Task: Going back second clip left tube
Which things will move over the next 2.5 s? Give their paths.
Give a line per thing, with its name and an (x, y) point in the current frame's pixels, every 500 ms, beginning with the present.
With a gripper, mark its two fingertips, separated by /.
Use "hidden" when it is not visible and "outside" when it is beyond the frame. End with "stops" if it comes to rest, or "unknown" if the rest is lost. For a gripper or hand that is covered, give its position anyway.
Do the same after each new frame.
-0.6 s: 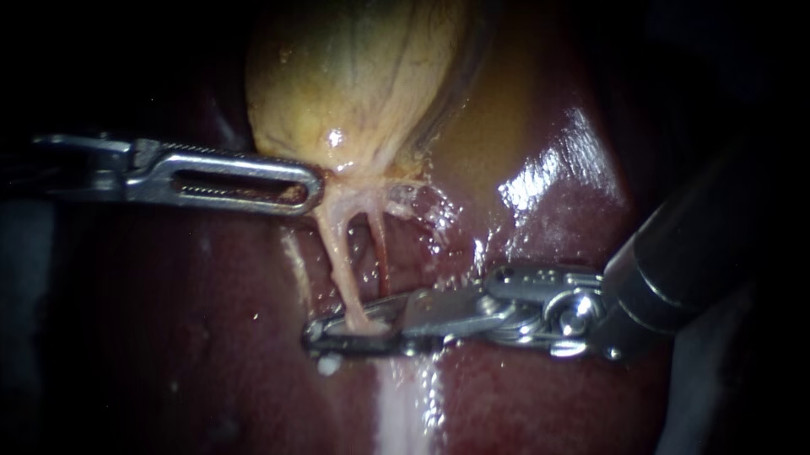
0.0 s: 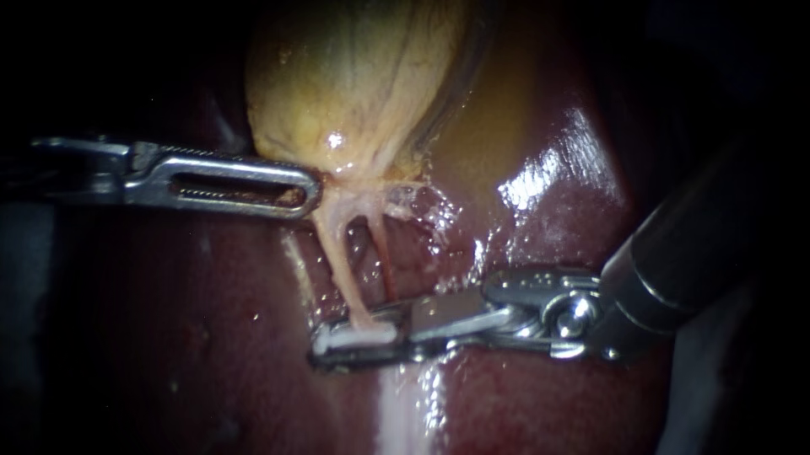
left gripper: (319, 195)/(316, 186) (317, 196)/(314, 188) (316, 196)/(313, 188) (315, 197)/(313, 188) (326, 201)/(323, 193) (362, 209)/(359, 202)
right gripper: (315, 334)/(311, 361) (344, 303)/(328, 351) (400, 270)/(390, 333) (464, 236)/(463, 314) (491, 218)/(496, 301) (497, 217)/(502, 299)

